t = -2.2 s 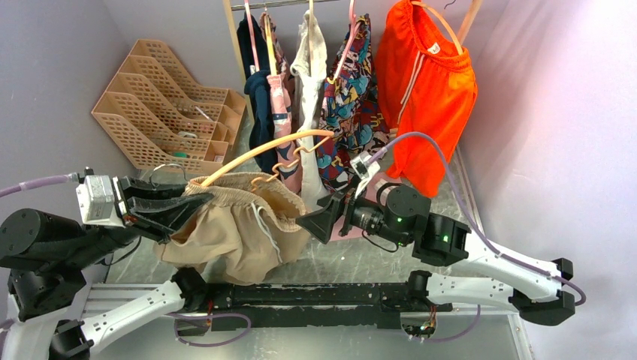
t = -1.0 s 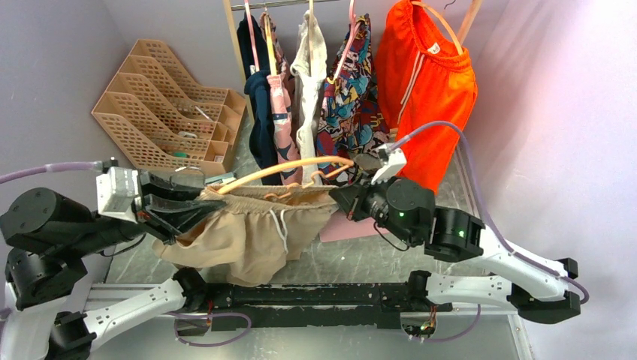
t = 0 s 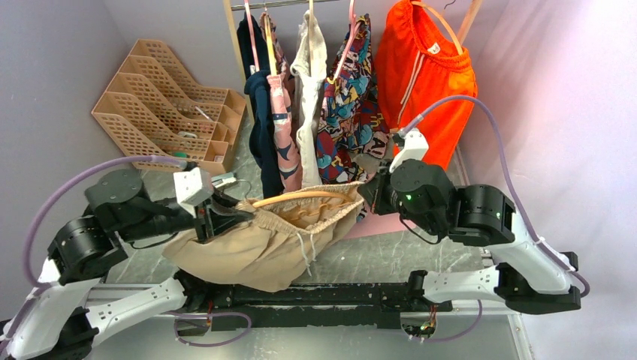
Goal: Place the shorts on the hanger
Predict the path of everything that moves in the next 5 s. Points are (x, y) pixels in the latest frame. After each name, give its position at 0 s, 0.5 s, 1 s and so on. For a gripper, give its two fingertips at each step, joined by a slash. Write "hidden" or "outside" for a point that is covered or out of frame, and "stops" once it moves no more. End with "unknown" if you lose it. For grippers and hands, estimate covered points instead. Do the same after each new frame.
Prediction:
beige drawstring shorts: (263, 239) (289, 232) (316, 227) (306, 228) (301, 216) (297, 221) (297, 228) (297, 234) (294, 239) stops
light orange hanger: (267, 216) (280, 213) (294, 209) (290, 210) (283, 197) (283, 196) (285, 204) (287, 211) stops
robot's left gripper: (253, 208)/(254, 212) (281, 193)/(282, 196) (280, 207)/(281, 210) (276, 206)/(277, 209) (262, 196)/(263, 199) (269, 192)/(270, 195) (271, 196)/(272, 198) (273, 209)/(274, 212) (277, 209)/(278, 212) (279, 209)/(280, 211) (282, 207)/(283, 209)
robot's right gripper: (362, 187)/(362, 187) (317, 146)/(317, 146) (284, 166)/(285, 166) (264, 194)/(276, 185) (305, 194)/(318, 184) (293, 190)/(306, 182) (277, 194)/(282, 189) (313, 170)/(324, 159) (289, 188)/(306, 175) (293, 187)/(307, 178) (292, 183)/(293, 183)

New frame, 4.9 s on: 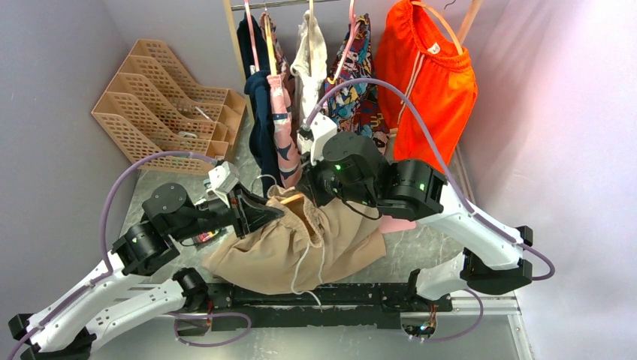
beige drawstring shorts: (294, 242) (297, 237) (301, 221) (290, 203) (285, 199) (279, 195) (276, 193) (275, 191) (275, 189) (271, 178) (265, 167)
light orange hanger: (289, 215) (289, 209) (280, 199) (272, 181) (267, 177) (262, 172) (261, 168) (261, 166) (260, 163) (237, 150) (225, 141)
robot's left gripper: (281, 207)/(282, 210) (285, 204)/(286, 207) (266, 197)/(268, 200) (242, 181)/(243, 184) (239, 180)/(241, 183) (239, 179)/(240, 181) (238, 174)/(240, 177) (238, 173)/(240, 176) (237, 171)/(239, 173) (217, 156)/(219, 157) (212, 149)/(215, 150)
robot's right gripper: (297, 185)/(297, 185) (282, 190)/(283, 189) (291, 192)/(307, 176) (307, 214)/(318, 200) (303, 207)/(314, 193) (299, 205)/(301, 200) (289, 218)/(291, 214) (285, 225)/(293, 210) (291, 218)/(291, 217) (302, 231)/(302, 231) (303, 241)/(304, 241)

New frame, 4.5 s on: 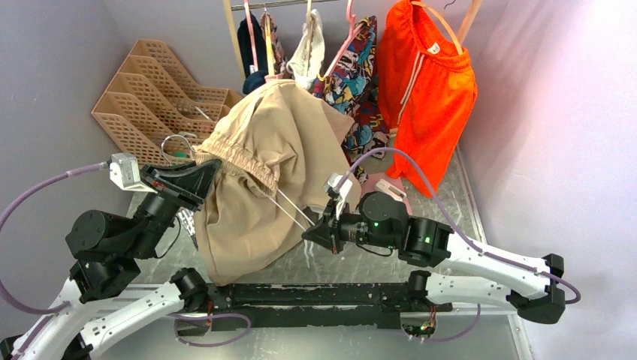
beige drawstring shorts: (271, 177) (265, 166) (259, 156) (253, 145) (268, 195) (282, 243) (290, 268) (294, 281) (295, 279) (297, 271) (301, 265)
light orange hanger: (235, 149) (224, 140) (214, 130) (204, 121) (239, 180) (269, 234) (271, 257) (271, 268) (274, 262) (278, 251) (281, 244)
robot's left gripper: (215, 155)/(217, 156) (212, 148)/(214, 149) (203, 139)/(206, 140) (189, 134)/(192, 135) (216, 156)/(218, 159) (261, 226)/(261, 230) (258, 253)/(257, 257) (251, 264)/(250, 269) (264, 251)/(263, 256) (264, 242)/(263, 247) (265, 238)/(265, 242)
robot's right gripper: (303, 234)/(303, 234) (303, 242)/(303, 242) (286, 285)/(286, 285) (292, 292)/(293, 288) (284, 273)/(295, 240) (300, 197)/(320, 165) (294, 236)/(309, 203) (278, 265)/(285, 231) (266, 250)/(267, 244) (288, 224)/(290, 220) (290, 222)/(292, 218)

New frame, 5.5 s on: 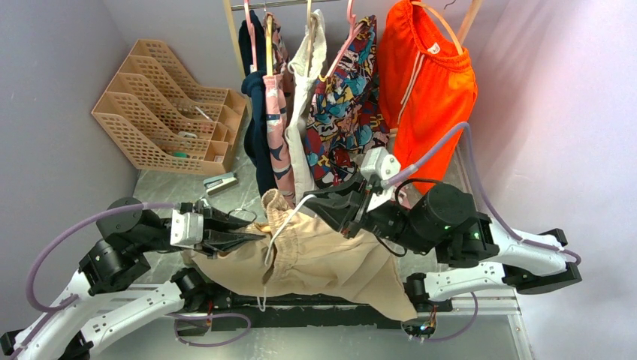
beige drawstring shorts: (304, 258) (296, 242) (285, 214) (275, 218) (281, 248) (285, 251) (288, 251) (294, 251) (296, 249) (299, 255) (299, 259)
light orange hanger: (281, 234) (277, 215) (268, 196) (263, 206) (273, 231) (278, 234) (281, 235) (287, 236) (292, 229) (291, 235) (289, 239)
robot's left gripper: (265, 226)/(265, 231) (266, 206)/(268, 210) (258, 186)/(259, 189) (253, 195)/(254, 199) (266, 225)/(266, 229) (270, 231)/(270, 235) (263, 226)/(262, 246) (246, 219)/(247, 229) (226, 200)/(232, 219) (201, 173)/(214, 213) (275, 197)/(269, 241)
robot's right gripper: (301, 198)/(303, 194) (283, 212)/(283, 212) (258, 266)/(259, 244) (292, 232)/(301, 200) (258, 238)/(267, 206) (259, 218)/(262, 210) (272, 217)/(272, 216) (283, 212)/(283, 211) (307, 203)/(307, 203) (300, 210)/(300, 210) (287, 218)/(287, 218)

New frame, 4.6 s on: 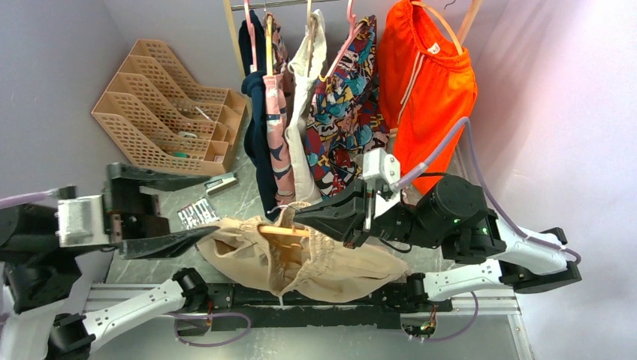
beige drawstring shorts: (301, 258) (299, 259) (297, 259) (296, 254) (284, 246) (280, 246) (277, 246) (274, 246) (276, 252) (281, 257) (284, 259)
light orange hanger: (291, 238) (288, 240) (286, 240) (285, 231) (274, 225) (271, 225) (266, 225) (260, 225) (267, 233) (275, 240) (281, 245)
robot's left gripper: (213, 177)/(221, 222) (275, 202)/(269, 243) (276, 212)/(271, 245) (272, 228)/(272, 232) (258, 221)/(258, 226) (259, 220)/(260, 225) (253, 219)/(254, 224) (244, 221)/(244, 226) (257, 230)/(257, 235) (268, 233)/(268, 238) (271, 233)/(270, 238)
robot's right gripper: (295, 213)/(295, 213) (285, 219)/(285, 218) (276, 216)/(276, 215) (270, 216)/(273, 208) (302, 208)/(312, 189) (306, 205)/(308, 202) (323, 200)/(323, 200) (321, 215)/(330, 200) (285, 221)/(292, 193) (268, 243)/(270, 229) (268, 241)/(270, 228)

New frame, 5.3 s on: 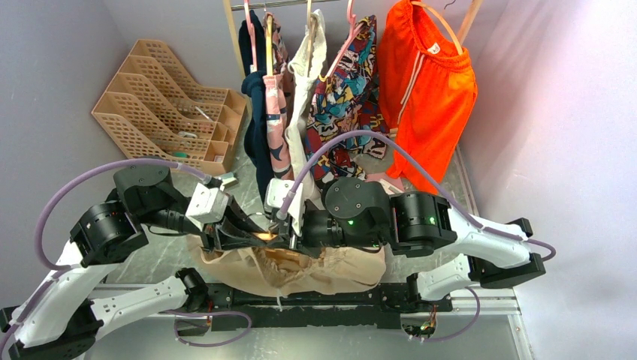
beige drawstring shorts: (286, 260) (296, 261) (296, 256) (295, 256) (295, 256) (294, 257) (294, 254) (294, 247) (295, 243) stops
light orange hanger: (283, 247) (294, 246) (292, 240) (292, 240) (290, 240) (289, 240) (289, 236) (291, 228) (294, 223) (294, 219) (294, 217)
robot's left gripper: (270, 236)/(269, 241) (249, 209)/(248, 250) (233, 201)/(238, 222) (239, 208)/(239, 208) (234, 197)/(241, 230) (252, 215)/(253, 221) (238, 212)/(238, 213) (233, 196)/(234, 197) (231, 187)/(232, 188) (207, 182)/(221, 212) (205, 210)/(212, 238)
robot's right gripper: (269, 237)/(269, 235) (286, 237)/(287, 234) (288, 230)/(289, 227) (287, 230)/(288, 227) (286, 229)/(287, 226) (282, 231)/(283, 228) (287, 228)/(287, 225) (294, 223)/(295, 219) (302, 217)/(303, 214) (304, 213)/(305, 210) (302, 211)/(303, 208)

